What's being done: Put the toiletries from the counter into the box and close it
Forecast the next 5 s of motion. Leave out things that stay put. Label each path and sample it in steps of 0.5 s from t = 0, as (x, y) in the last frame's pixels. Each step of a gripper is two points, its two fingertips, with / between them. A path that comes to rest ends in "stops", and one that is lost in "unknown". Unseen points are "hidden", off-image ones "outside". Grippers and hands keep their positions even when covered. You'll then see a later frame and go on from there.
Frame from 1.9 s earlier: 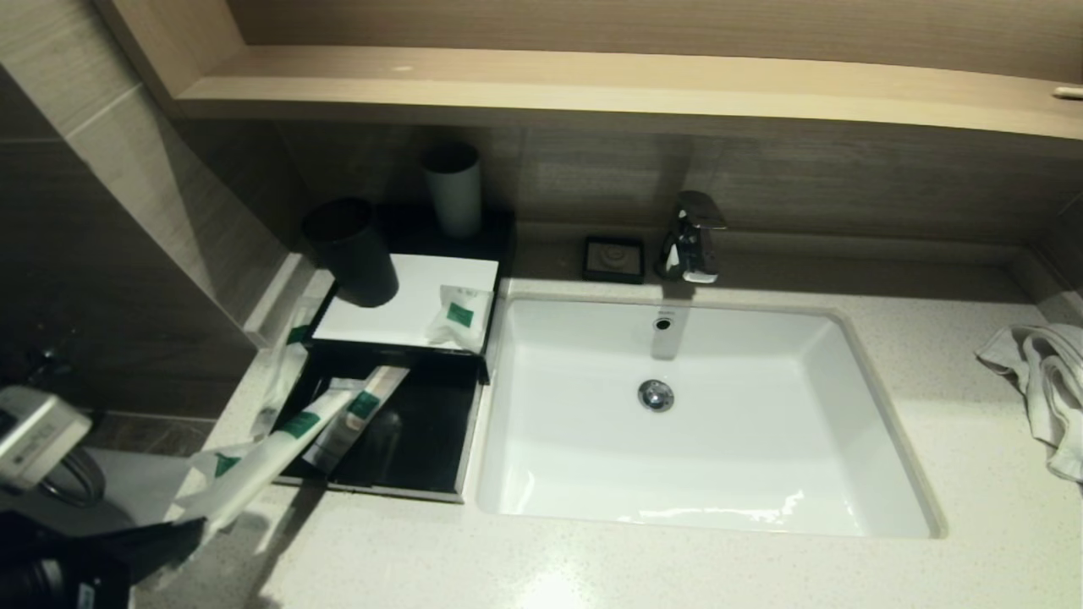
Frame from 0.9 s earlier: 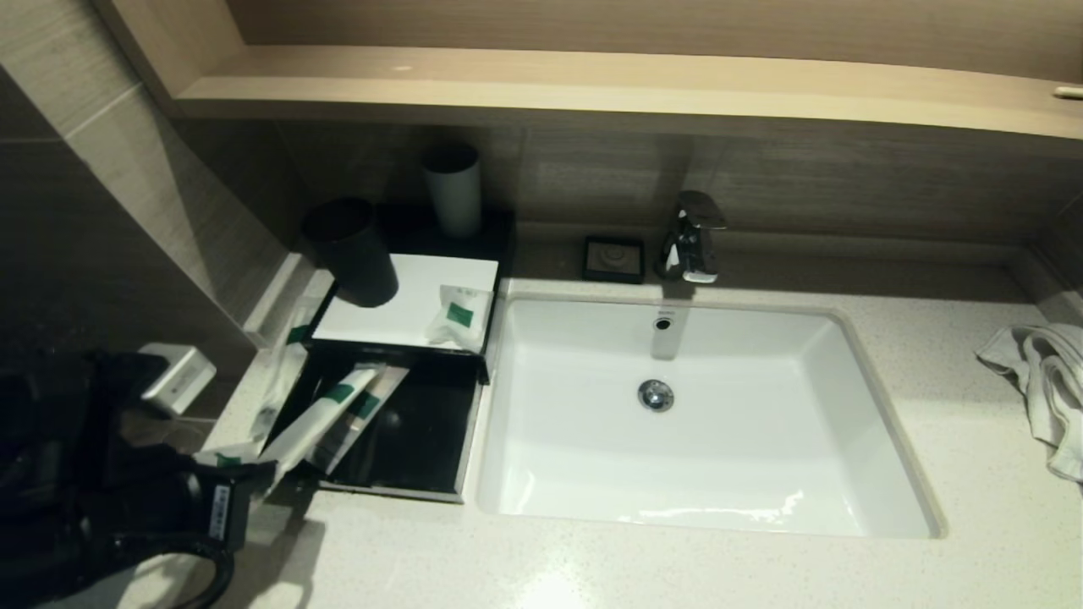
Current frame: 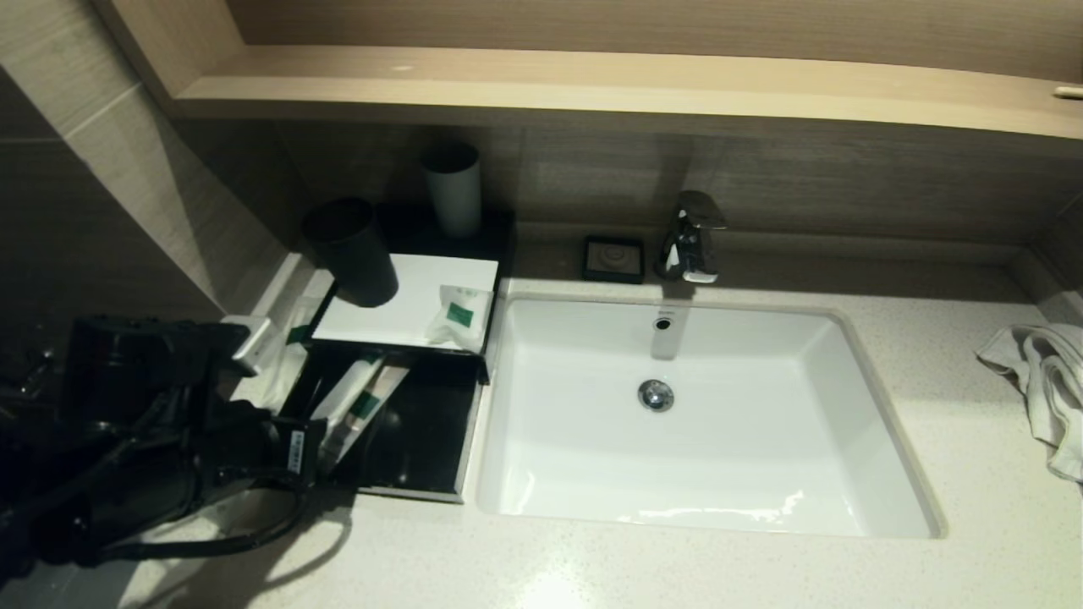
robot's left gripper: (317, 425)/(319, 425) (335, 414)/(337, 414) (348, 403)/(350, 404) (329, 390)/(369, 395) (303, 365)/(375, 372) (304, 350)/(347, 354) (342, 326)/(344, 326) (363, 304)/(365, 304) (390, 304)/(392, 304) (398, 297)/(419, 296) (393, 304)/(457, 304)

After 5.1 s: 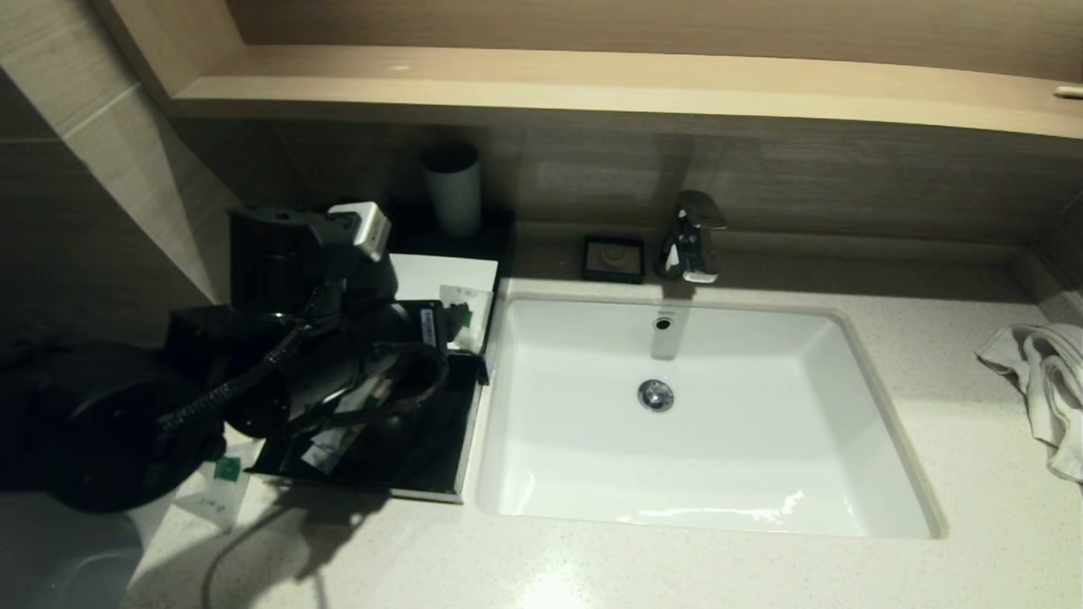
small puffy white packet: (459, 316) (459, 316) (459, 316) (459, 316) (459, 316) (458, 316) (444, 309) (430, 301) (414, 309) (394, 358) (401, 376)
robot's left gripper: (396, 307)/(466, 308) (408, 316)/(488, 319) (415, 324)/(499, 330) (422, 329)/(507, 339) (423, 332)/(507, 343) (428, 333)/(498, 342) (461, 337)/(463, 337) (449, 325)/(451, 325) (415, 324)/(418, 324) (387, 381)/(389, 381) (398, 407)/(400, 407)

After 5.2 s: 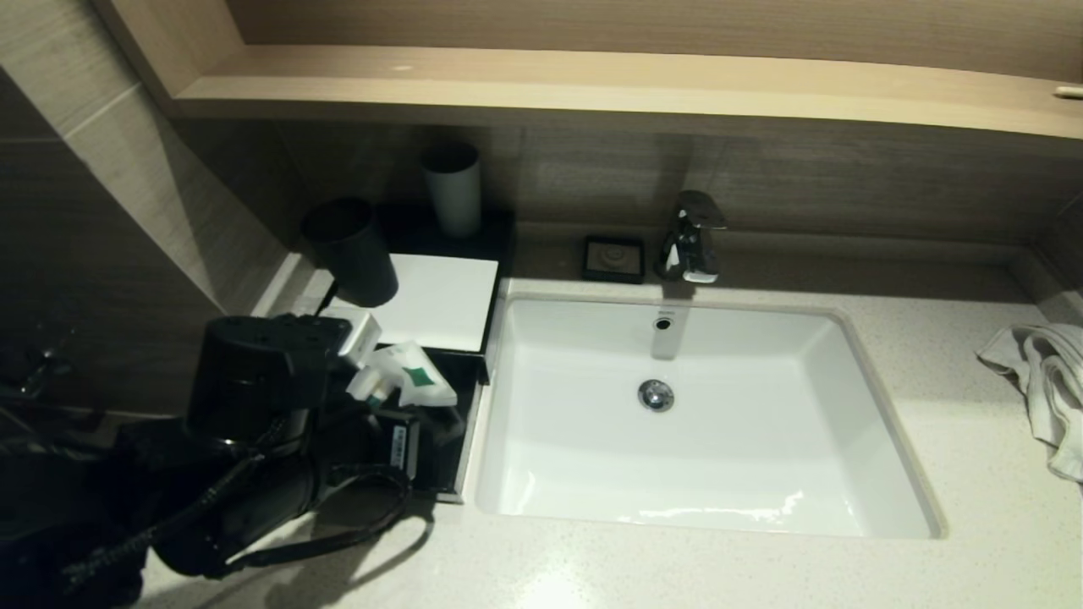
small puffy white packet: (409, 377) (399, 389) (389, 400) (391, 403) (412, 392) (422, 390) stops
robot's left gripper: (405, 410)/(407, 410) (401, 408)/(404, 409) (386, 416)/(388, 416) (396, 429)/(398, 430) (421, 414)/(423, 414) (428, 402)/(430, 402) (431, 409)/(433, 409) (432, 402)/(434, 402) (430, 400)/(432, 400) (429, 396)/(432, 396) (404, 390)/(459, 399)

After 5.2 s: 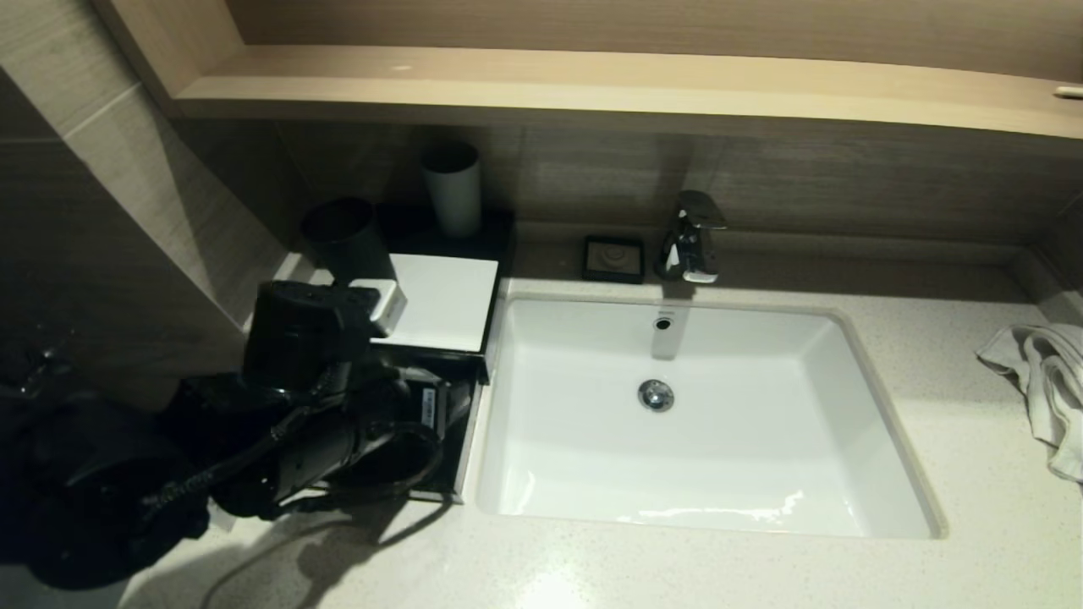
robot's left gripper: (398, 378)/(465, 387) (366, 356)/(438, 361) (385, 394)/(388, 394) (383, 413)/(385, 413) (400, 412)/(403, 412) (401, 419)/(403, 419) (410, 419)/(412, 419) (418, 408)/(420, 408) (420, 396)/(422, 396) (422, 385)/(424, 386) (408, 390)/(411, 391)

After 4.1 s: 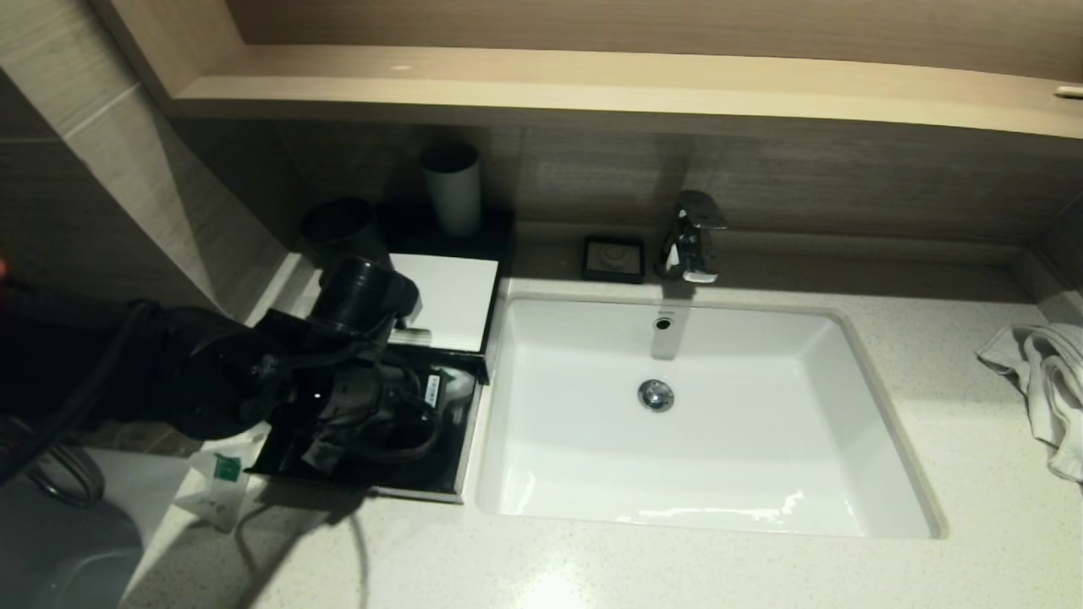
robot's left gripper: (421, 394)/(424, 395) (419, 387)/(421, 387) (402, 389)/(405, 390) (364, 377)/(366, 378) (252, 372)/(255, 372) (168, 422)/(171, 422) (165, 461)/(168, 461) (125, 476)/(198, 467) (97, 499)/(204, 481) (110, 520)/(224, 502) (125, 515)/(239, 496)

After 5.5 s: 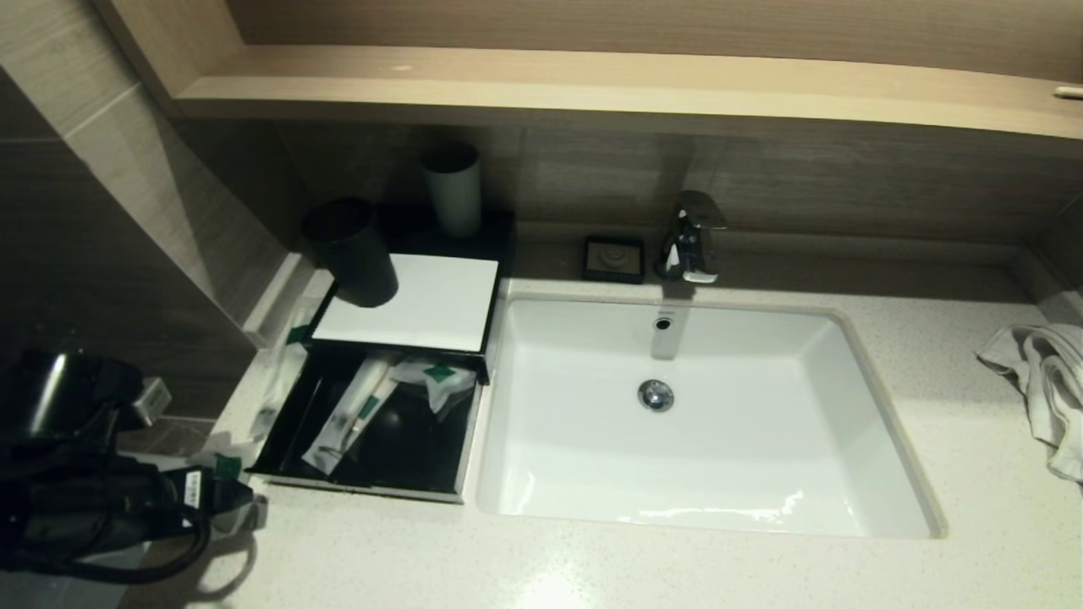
small flat white packet: (217, 484) (217, 484) (217, 484) (216, 483) (201, 476) (185, 454) (183, 414) (242, 374) (319, 379) (358, 391) (385, 389)
robot's left gripper: (134, 514)/(246, 496) (136, 511)/(247, 491) (137, 505)/(246, 485) (139, 506)/(246, 486) (182, 498)/(203, 494) (184, 486)/(187, 486) (193, 429)/(196, 428) (256, 385)/(259, 384) (329, 394)/(331, 394) (362, 401)/(364, 400) (396, 393)/(399, 392)

